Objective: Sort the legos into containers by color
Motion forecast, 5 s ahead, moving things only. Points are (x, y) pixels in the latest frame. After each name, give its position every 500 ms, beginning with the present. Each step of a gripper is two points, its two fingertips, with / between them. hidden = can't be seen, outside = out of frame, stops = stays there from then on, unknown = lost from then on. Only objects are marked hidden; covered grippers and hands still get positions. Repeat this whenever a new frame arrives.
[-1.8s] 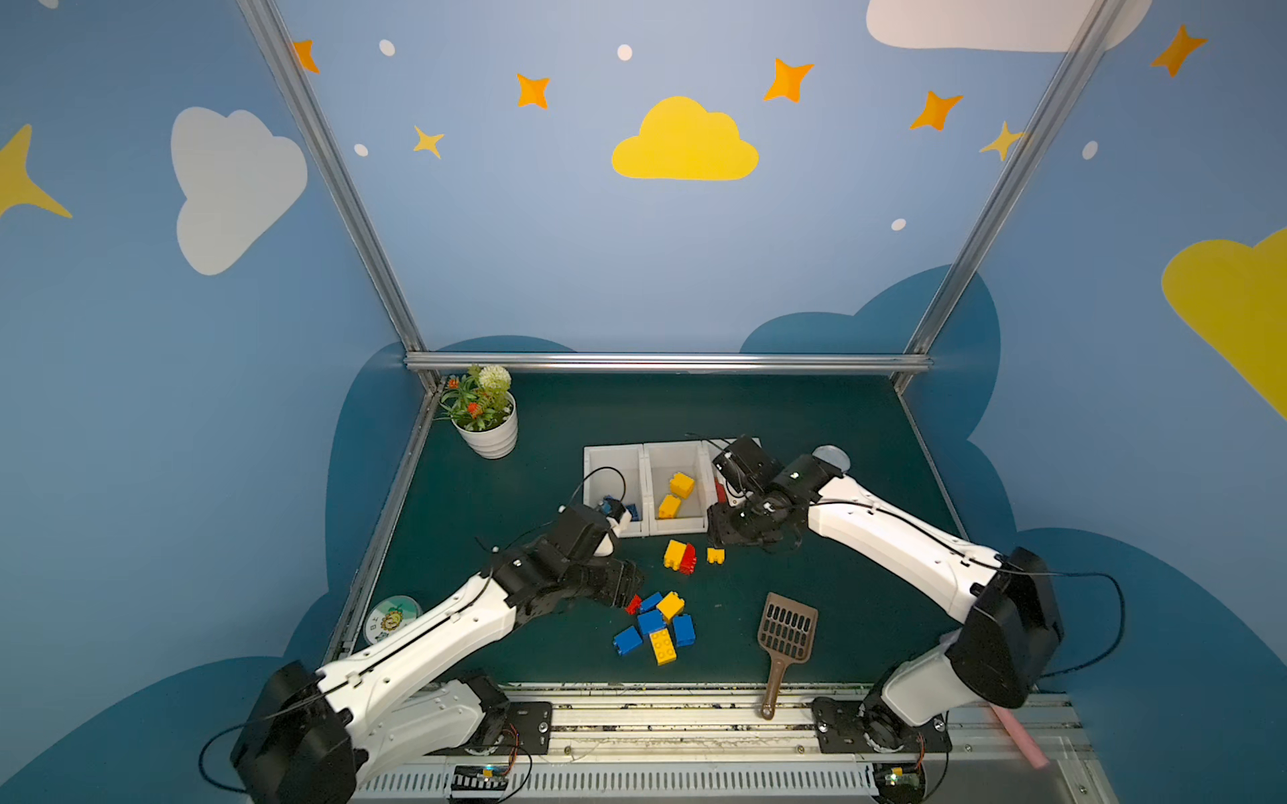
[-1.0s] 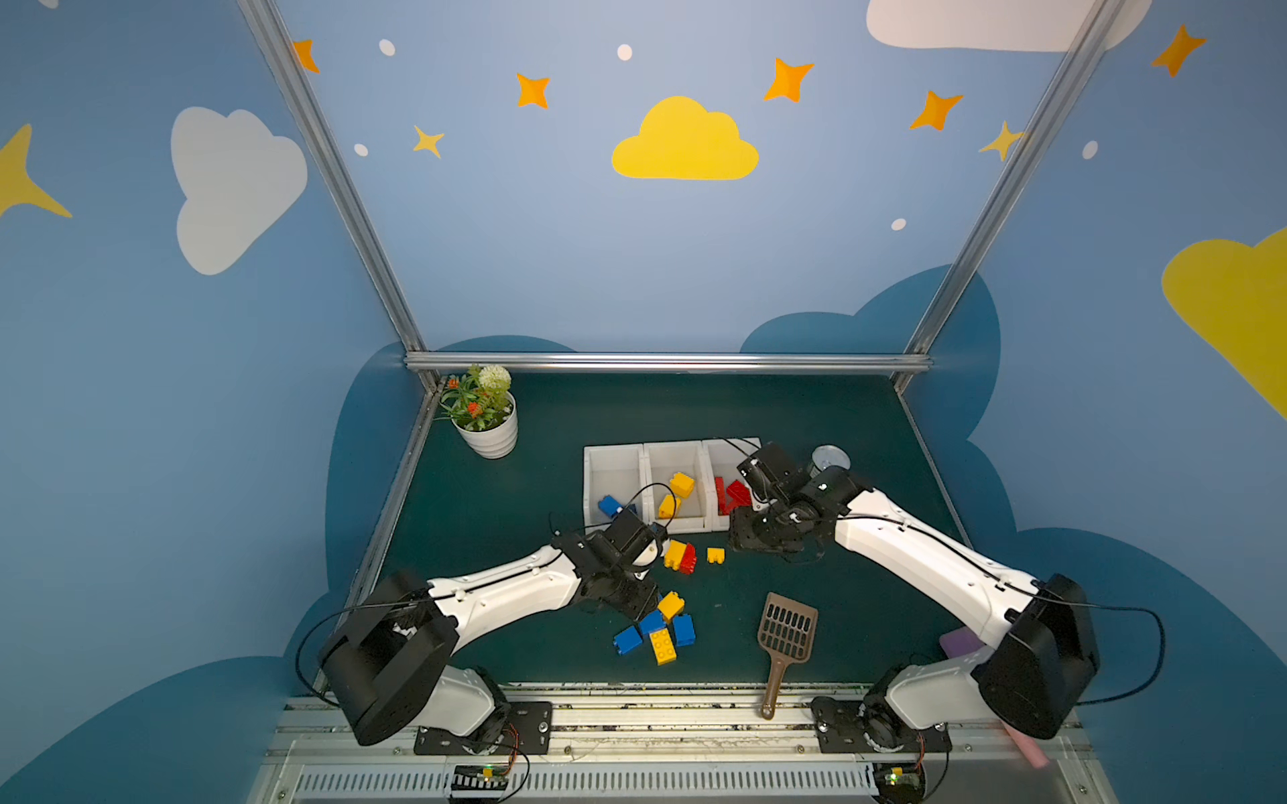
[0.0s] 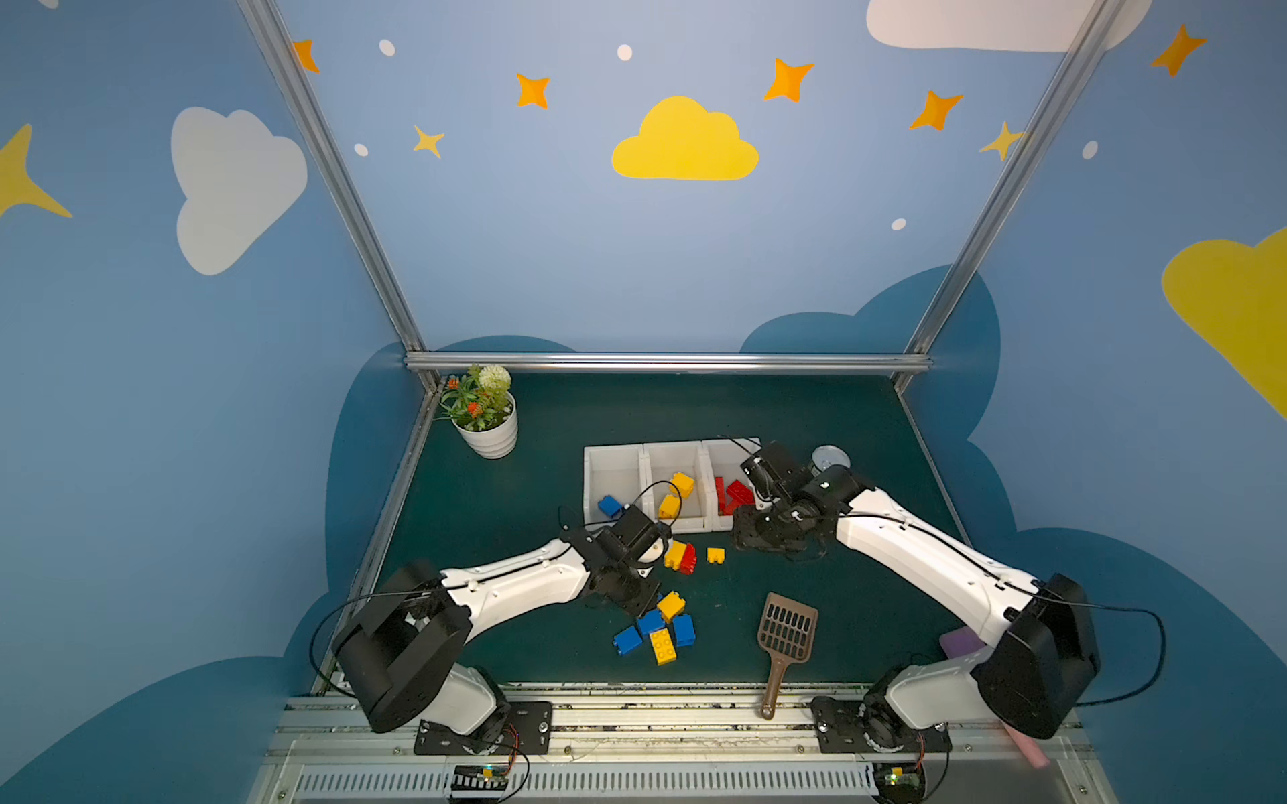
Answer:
left gripper: (658, 593)/(641, 611) (656, 594)/(643, 610) (653, 584)/(642, 598) (619, 492)/(613, 511) (624, 479)/(620, 506) (614, 512)/(608, 540) (594, 541)/(589, 572) stops
right gripper: (734, 519)/(738, 547) (735, 520)/(739, 548) (739, 521)/(743, 549) (746, 523)/(750, 551) (746, 526)/(750, 554) (709, 551)/(718, 576) (665, 583)/(679, 606) (662, 593)/(678, 614) (668, 597)/(678, 613) (672, 594)/(682, 610) (673, 532)/(681, 548)

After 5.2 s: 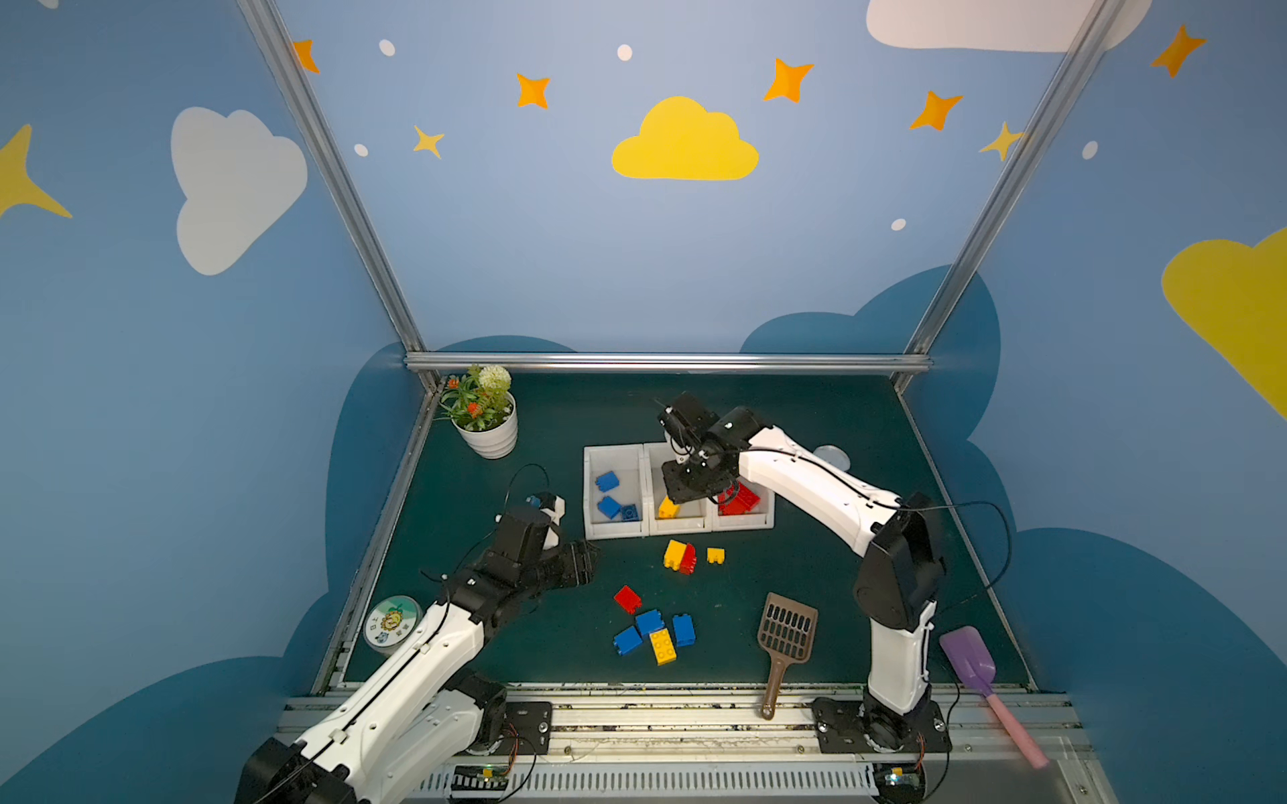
left gripper: (591, 551)/(587, 583) (591, 555)/(587, 586) (598, 564)/(593, 595) (612, 576)/(605, 609) (636, 584)/(623, 613) (645, 587)/(629, 612) (643, 591)/(628, 610) (640, 593)/(627, 609) (669, 555)/(659, 571) (725, 490)/(716, 506) (746, 468)/(735, 488)
right gripper: (672, 484)/(680, 500) (663, 468)/(674, 487) (673, 473)/(683, 497) (700, 494)/(706, 522) (726, 525)/(731, 553) (732, 532)/(736, 560) (732, 533)/(736, 561) (732, 533)/(736, 561) (752, 530)/(755, 558) (785, 529)/(787, 559) (799, 537)/(801, 567)

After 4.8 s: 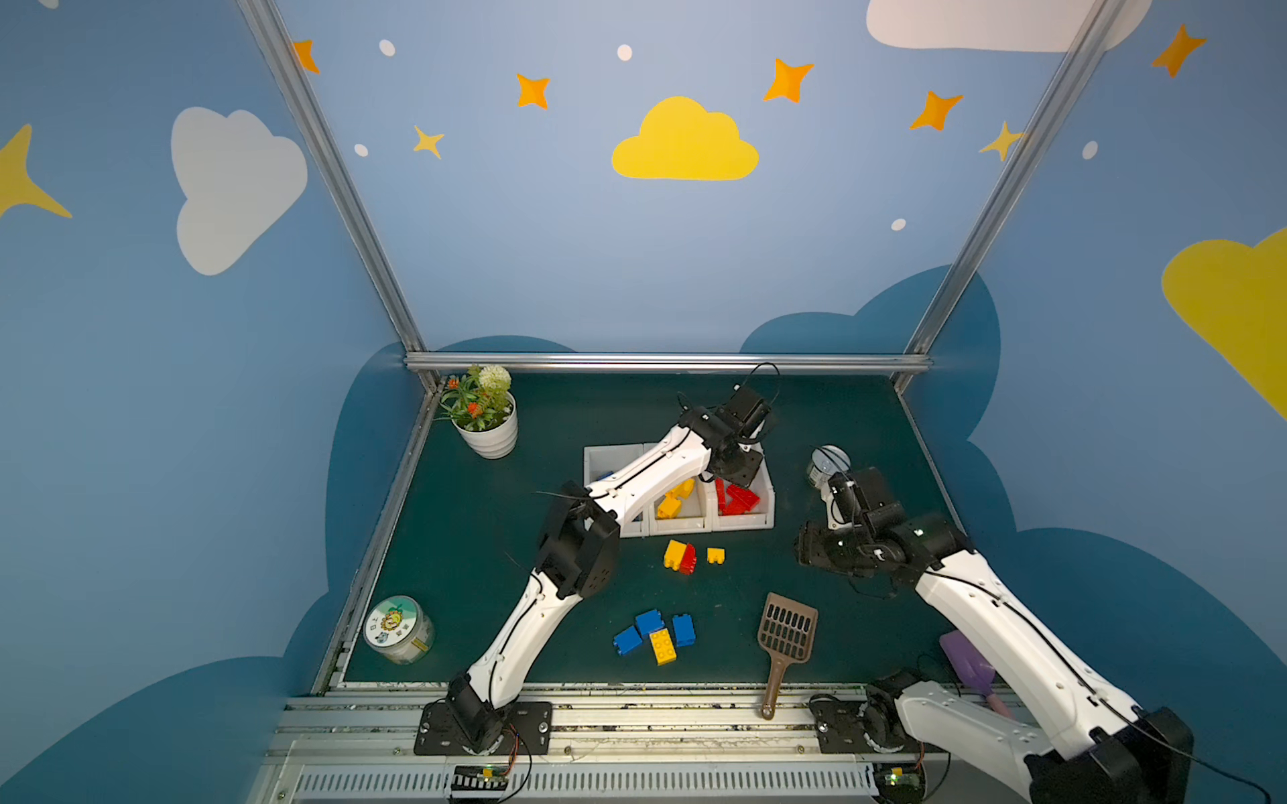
red lego: (688, 559) (688, 559) (688, 559) (688, 559) (688, 559) (689, 560) (698, 565) (700, 565) hidden hidden (742, 497)
left gripper: (750, 466)/(740, 482) (742, 470)/(730, 494) (673, 496)/(664, 523) (624, 519)/(618, 549) (621, 524)/(615, 556) (621, 527)/(615, 557) (621, 527)/(615, 559) (621, 529)/(615, 559) (620, 531)/(614, 562) (617, 535)/(611, 567) (619, 540)/(613, 572)
right gripper: (798, 533)/(800, 563) (800, 541)/(802, 573) (760, 536)/(763, 567) (711, 531)/(717, 559) (686, 538)/(698, 561) (681, 544)/(699, 563) (690, 553)/(706, 565) (695, 548)/(710, 560) (716, 510)/(726, 526) (737, 476)/(746, 494) (732, 470)/(745, 491)

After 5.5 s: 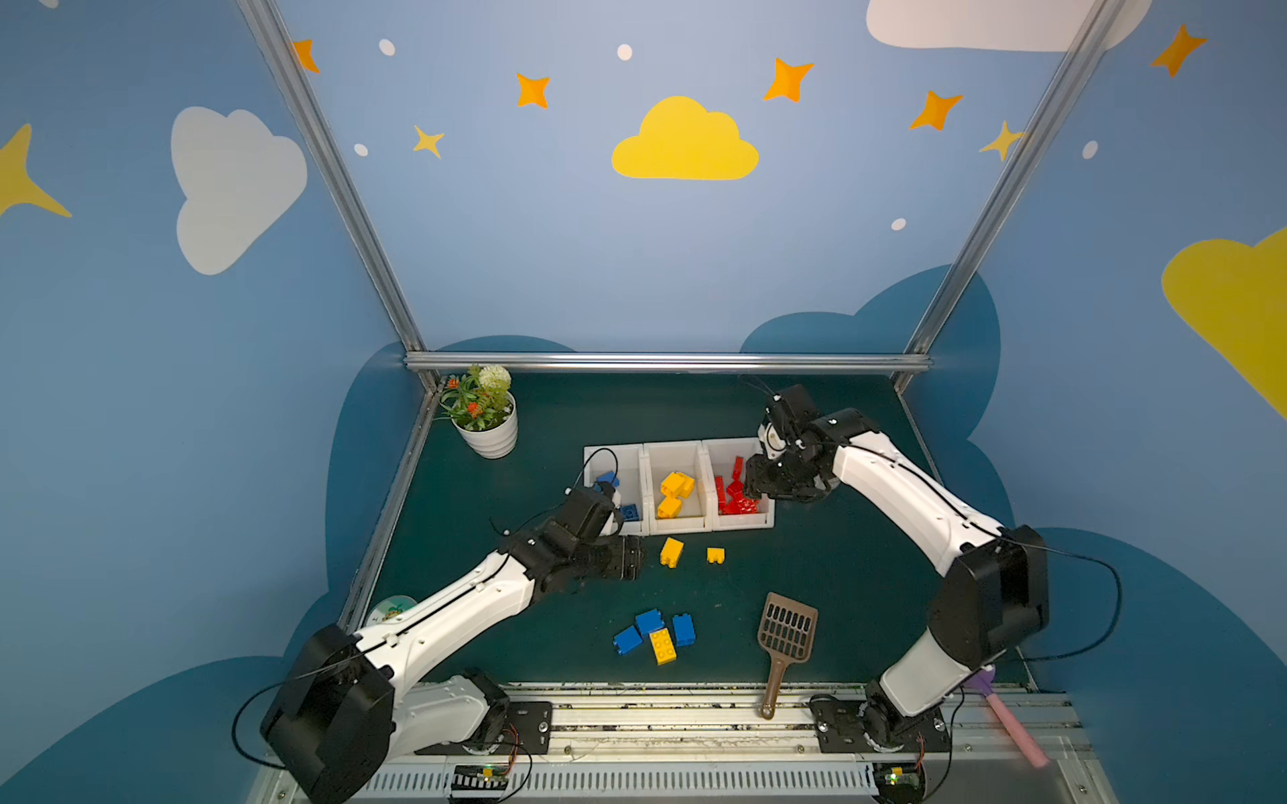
yellow lego: (672, 553) hidden hidden hidden hidden hidden hidden (678, 468) stops
left gripper: (641, 547)/(636, 579) (680, 543)/(670, 569) (682, 545)/(670, 567) (680, 546)/(670, 565) (697, 519)/(689, 536) (688, 472)/(680, 488) (689, 461)/(679, 483) (664, 472)/(656, 499) (630, 511)/(623, 540) (612, 534)/(606, 566) (607, 537)/(601, 569)
right gripper: (746, 468)/(752, 496) (778, 505)/(782, 533) (780, 517)/(784, 545) (782, 517)/(786, 545) (782, 518)/(786, 546) (784, 520)/(788, 548) (784, 521)/(788, 549) (768, 527)/(772, 555) (727, 535)/(733, 561) (704, 541)/(717, 562) (708, 544)/(721, 559)

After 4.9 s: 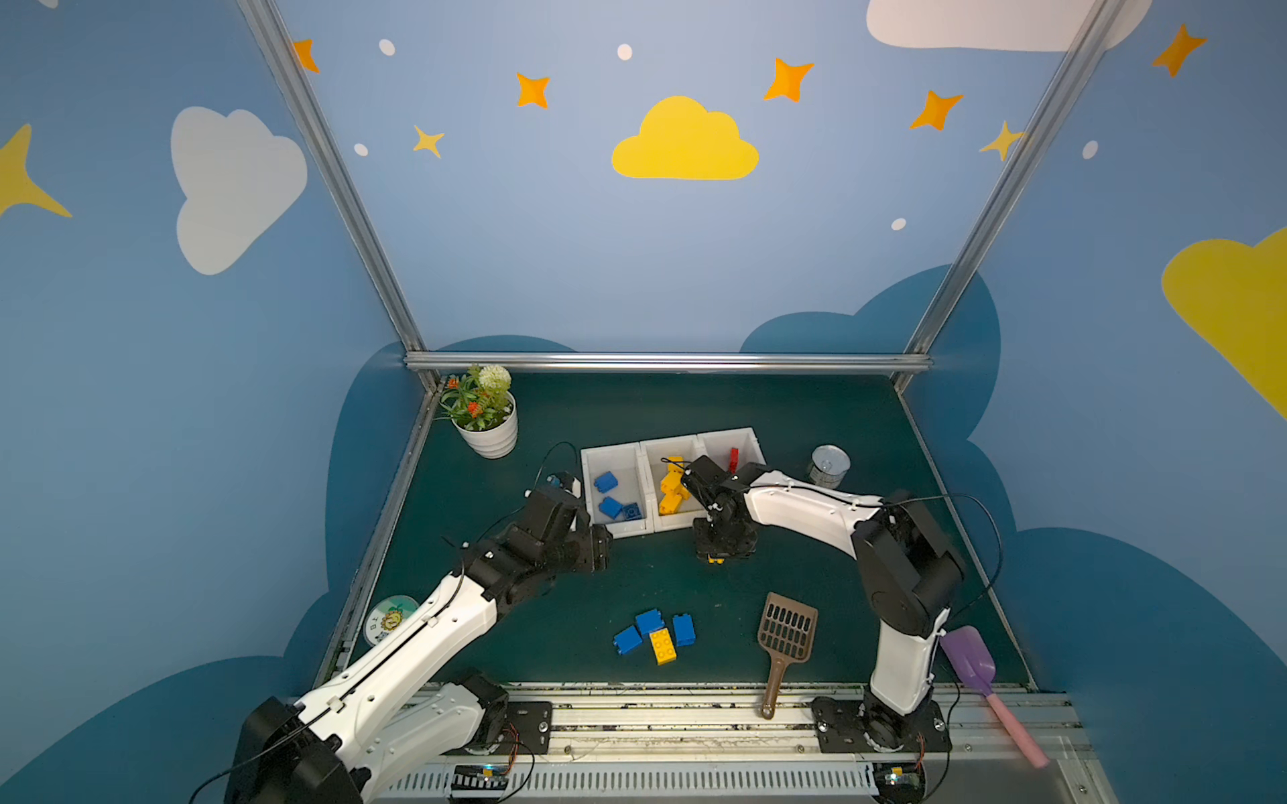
small yellow lego: (716, 555) hidden hidden hidden (686, 505) stops
left gripper: (607, 537)/(601, 569) (607, 538)/(601, 570) (607, 539)/(601, 571) (609, 540)/(603, 572) (611, 544)/(605, 576) (625, 558)/(616, 590) (652, 589)/(636, 617) (662, 610)/(645, 632) (659, 609)/(645, 627) (649, 577)/(638, 591) (628, 495)/(622, 512)
right gripper: (706, 547)/(720, 561) (713, 537)/(724, 552) (727, 503)/(735, 519) (692, 474)/(698, 490) (679, 462)/(685, 485) (699, 478)/(705, 506) (727, 513)/(732, 541) (739, 525)/(743, 553) stops

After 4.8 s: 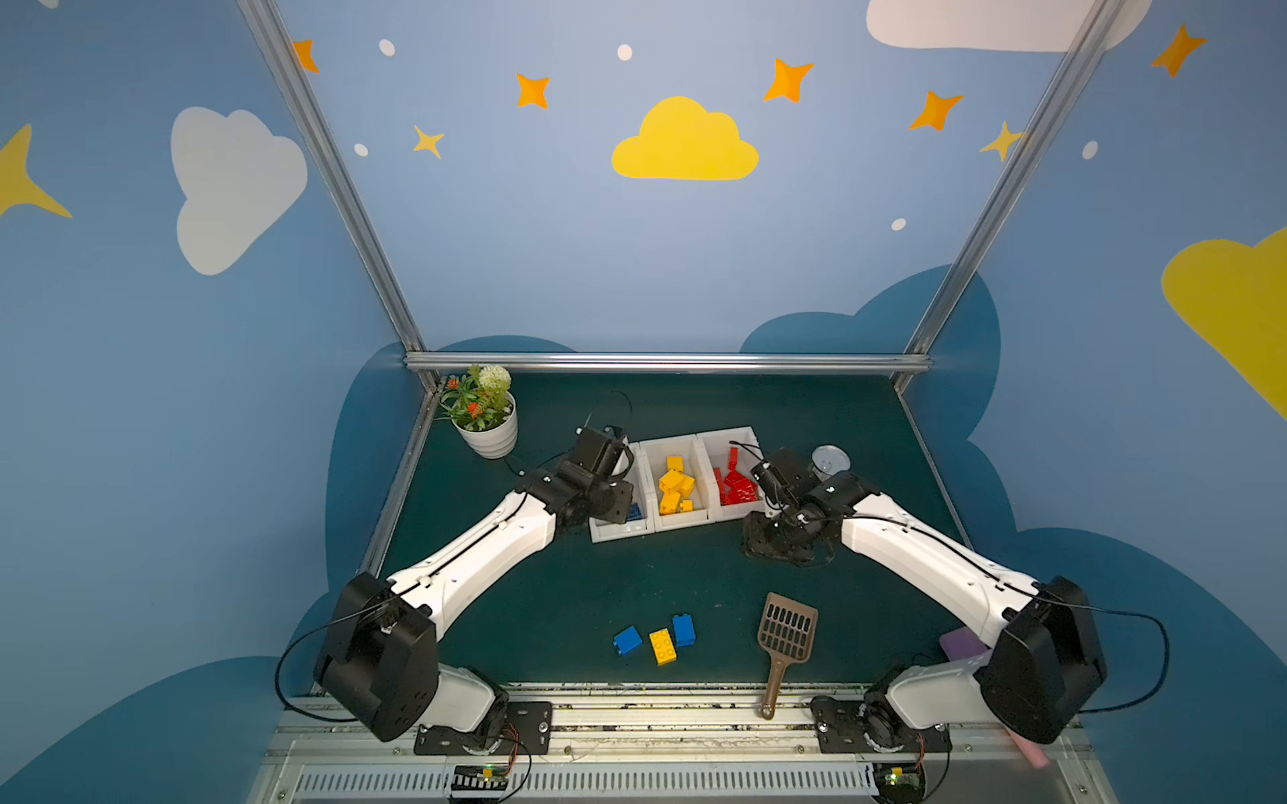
blue lego: (684, 629) (684, 629) (684, 629) (684, 629) (684, 629) (686, 629) (677, 589) (642, 515) (617, 494) (607, 503) (607, 503)
left gripper: (629, 505)/(623, 521) (625, 480)/(619, 498) (627, 476)/(621, 503) (605, 511)/(599, 543) (599, 531)/(593, 563) (597, 536)/(591, 567) (596, 537)/(590, 568) (595, 538)/(589, 570) (595, 540)/(589, 572) (599, 549)/(592, 581) (623, 593)/(613, 625)
right gripper: (744, 525)/(748, 553) (744, 525)/(748, 553) (738, 535)/(742, 563) (682, 577)/(692, 605) (668, 607)/(689, 622) (671, 620)/(696, 625) (665, 584)/(687, 587) (631, 510)/(652, 514) (613, 478)/(632, 489) (622, 475)/(638, 498) (688, 509)/(698, 537)

